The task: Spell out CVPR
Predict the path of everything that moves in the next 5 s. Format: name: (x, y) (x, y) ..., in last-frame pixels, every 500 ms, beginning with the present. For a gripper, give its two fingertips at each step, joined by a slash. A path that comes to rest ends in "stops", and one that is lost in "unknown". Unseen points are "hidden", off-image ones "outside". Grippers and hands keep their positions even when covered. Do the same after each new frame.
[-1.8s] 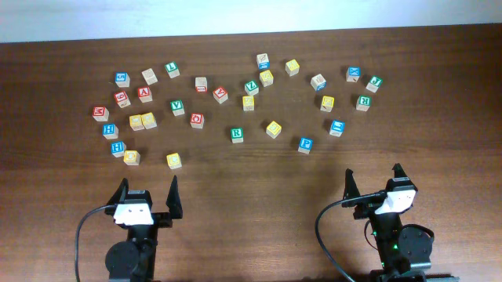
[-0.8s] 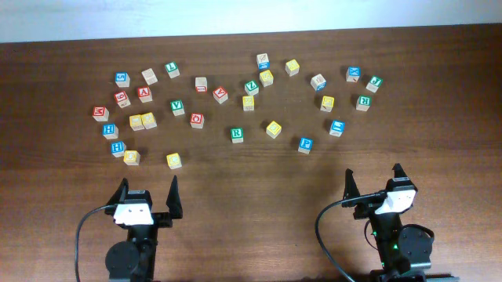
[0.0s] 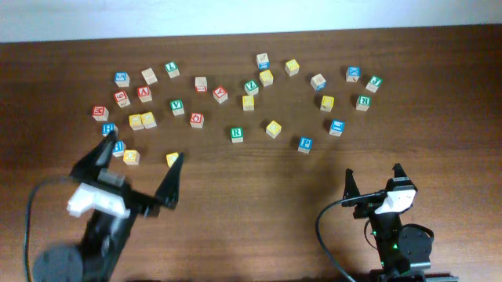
yellow C block: (174, 161) (174, 161) (174, 161) (174, 161) (174, 161) hidden (202, 163) hidden hidden hidden (230, 173)
robot's left gripper: (115, 131)/(173, 151) (135, 126)/(176, 119) (148, 158)/(184, 143) (147, 165)/(179, 153) (157, 165)/(183, 155) (165, 165)/(178, 160) (183, 161)/(190, 159) (234, 174)/(241, 174) (228, 175)/(237, 175) (224, 172)/(232, 172) (222, 163)/(241, 163)

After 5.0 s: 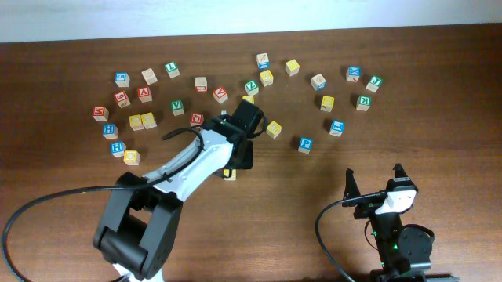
green V block: (177, 107) (177, 107) (177, 107) (177, 107) (177, 107) (177, 107) (177, 107) (177, 107) (177, 107) (192, 113) (215, 126)
robot's left gripper: (222, 163)/(241, 163) (123, 122)/(160, 104) (154, 121)/(185, 107) (142, 111)/(179, 99) (131, 115)/(163, 104) (161, 87)/(193, 76) (170, 92)/(201, 83) (168, 109)/(193, 103) (172, 109)/(183, 106) (173, 108)/(180, 107) (214, 127)/(222, 124)

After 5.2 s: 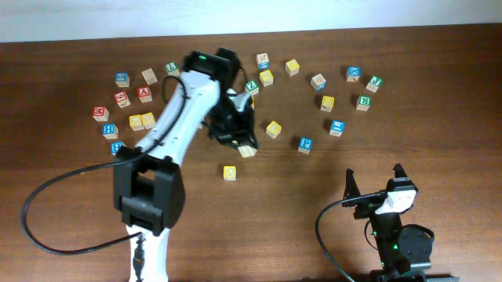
green V block: (247, 149) (277, 172) (274, 171) hidden hidden hidden (246, 172) stops
robot's left gripper: (244, 147)/(252, 146) (261, 170)/(270, 172) (260, 159)/(285, 163) (268, 171)/(278, 175) (256, 176)/(264, 177) (241, 176)/(249, 176) (237, 177)/(251, 177) (238, 148)/(254, 148) (168, 94)/(204, 81) (138, 127)/(170, 109) (143, 130)/(175, 111)
robot's right gripper: (349, 170)/(389, 167) (349, 170)/(389, 167) (349, 170)/(389, 167) (349, 170)/(389, 167) (349, 170)/(389, 167) (349, 170)/(389, 167) (349, 170)/(389, 167) (349, 170)/(389, 167) (349, 170)/(389, 167) (336, 175)/(367, 161) (324, 112)/(354, 112)

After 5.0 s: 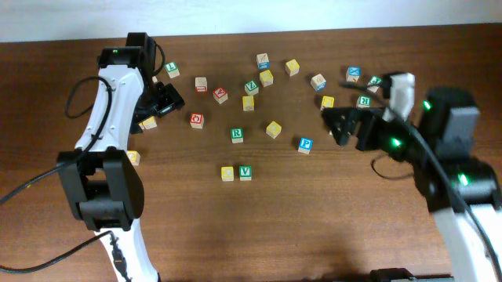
blue P block: (305, 145) (305, 145) (305, 145) hidden hidden hidden hidden (263, 171) stops
robot's right gripper: (324, 112)/(354, 112) (293, 136)/(319, 146) (294, 145)/(314, 152) (299, 151)/(306, 152) (260, 171)/(269, 170) (256, 177)/(265, 177) (254, 174)/(268, 173) (225, 126)/(247, 122) (226, 136)/(244, 132) (232, 138)/(242, 136) (260, 140)/(267, 138)

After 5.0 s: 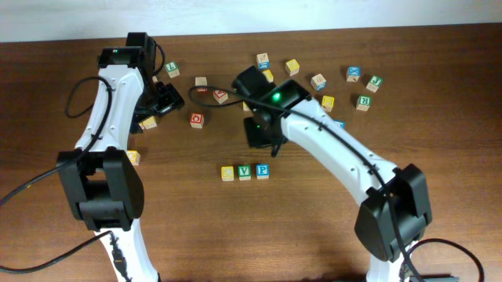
green R block: hidden (291, 166) (285, 171) (281, 172) (281, 172) (281, 172) (281, 172) (281, 172) (278, 172) (274, 172) (270, 171)
robot's left gripper: (143, 130)/(175, 111) (143, 130)/(175, 111) (143, 130)/(175, 111) (143, 130)/(175, 111) (143, 130)/(175, 111) (154, 130)/(186, 112) (197, 169)/(197, 169) (214, 174)/(214, 174) (218, 176)/(218, 176) (222, 176)/(222, 176) (225, 173)/(225, 173)
robot's right gripper: (260, 140)/(267, 138) (284, 170)/(292, 170) (277, 176)/(286, 176) (274, 174)/(283, 174) (275, 174)/(288, 173) (338, 136)/(348, 137) (311, 155)/(312, 155) (292, 169)/(293, 169) (286, 171)/(286, 171) (284, 169)/(284, 169) (278, 169)/(278, 169)

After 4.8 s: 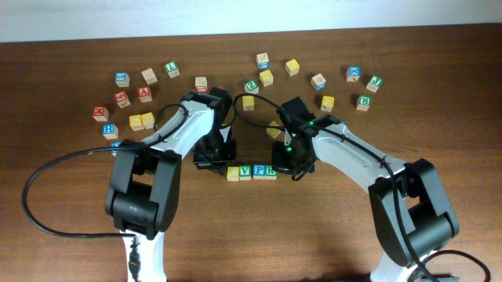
robot's left gripper: (224, 174)/(224, 174) (226, 173)/(226, 173) (205, 170)/(205, 170) (232, 187)/(232, 187) (235, 193)/(235, 193) (233, 186)/(233, 186) (244, 191)/(244, 191) (245, 186)/(245, 186) (242, 191)/(242, 191) (209, 158)/(209, 158) (219, 172)/(219, 172)
robot's right gripper: (279, 170)/(279, 170) (277, 168)/(277, 168) (281, 166)/(282, 166) (308, 149)/(310, 150) (308, 149)/(310, 150) (308, 149)/(310, 150) (308, 150)/(310, 151) (308, 150)/(310, 151) (308, 151)/(311, 151) (303, 155)/(305, 155) (280, 165)/(282, 165)

